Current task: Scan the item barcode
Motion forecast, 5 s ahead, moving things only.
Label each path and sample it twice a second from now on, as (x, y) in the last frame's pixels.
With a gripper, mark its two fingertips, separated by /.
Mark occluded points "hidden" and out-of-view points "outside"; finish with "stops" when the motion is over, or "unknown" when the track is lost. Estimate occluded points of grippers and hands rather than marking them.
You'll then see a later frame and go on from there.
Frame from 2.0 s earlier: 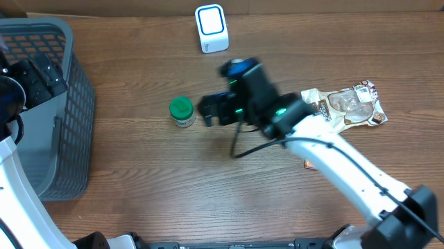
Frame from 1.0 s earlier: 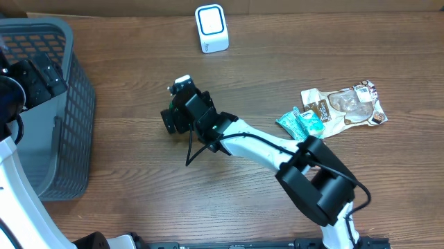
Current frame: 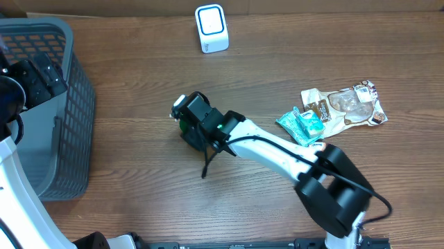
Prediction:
white jar with green lid: (191, 129) (207, 148) (210, 152) (210, 151) hidden (208, 149) (207, 149) (209, 150) stops
robot's right gripper: (191, 138)/(203, 122) (212, 165)/(214, 141) (203, 155)/(222, 129) (187, 157)/(215, 139) (195, 151)/(224, 134) (188, 142)/(221, 132) (191, 145)/(222, 141) (199, 154)/(223, 149) (202, 160)/(215, 138) (194, 160)/(221, 145) (192, 153)/(225, 157)

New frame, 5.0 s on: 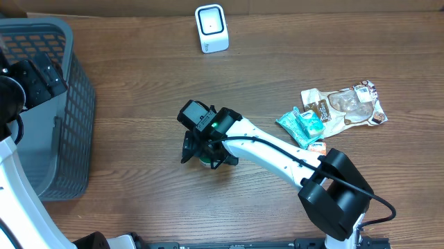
white jar with green lid: (210, 152) hidden hidden hidden hidden hidden (207, 147) (207, 147) (210, 147) (231, 119) (255, 85)
robot's right gripper: (192, 153)/(225, 157) (198, 149)/(218, 152) (200, 152)/(217, 147) (208, 154)/(211, 135) (208, 163)/(202, 131) (190, 148)/(209, 121) (188, 145)/(213, 125) (197, 155)/(218, 139) (201, 154)/(218, 142) (206, 131)/(223, 122) (257, 87)/(260, 86)

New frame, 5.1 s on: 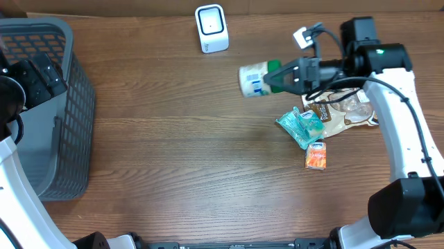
white jar with green lid: (260, 79) (267, 76) (255, 85) (223, 100) hidden (220, 11) (219, 16) (218, 22) (216, 28) (221, 53) (240, 115)
robot's right gripper: (266, 81)/(267, 82) (276, 77)/(273, 79) (254, 95)/(259, 94) (215, 90)/(235, 78) (210, 42)/(228, 27) (219, 21)/(234, 6) (217, 30)/(225, 14) (215, 33)/(221, 17) (216, 39)/(222, 23) (215, 50)/(233, 31) (234, 137)/(254, 126)

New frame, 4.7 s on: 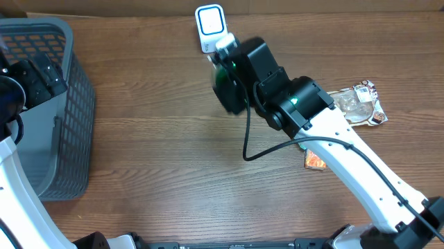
white jar with green lid: (225, 80) (250, 138) (264, 142) (272, 138) stops
robot's right gripper: (221, 94)/(241, 78) (242, 141)/(261, 133) (257, 143)/(277, 137) (257, 129)/(289, 121) (270, 107)/(310, 97) (306, 105)/(354, 94) (343, 95)/(391, 92) (318, 136)/(355, 132) (312, 141)/(348, 136) stops

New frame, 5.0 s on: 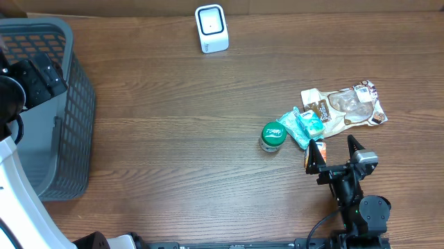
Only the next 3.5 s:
robot's left gripper: (10, 94)/(57, 71) (24, 114)/(77, 94) (62, 171)/(108, 154) (88, 142)/(129, 137) (103, 148)/(140, 144) stops

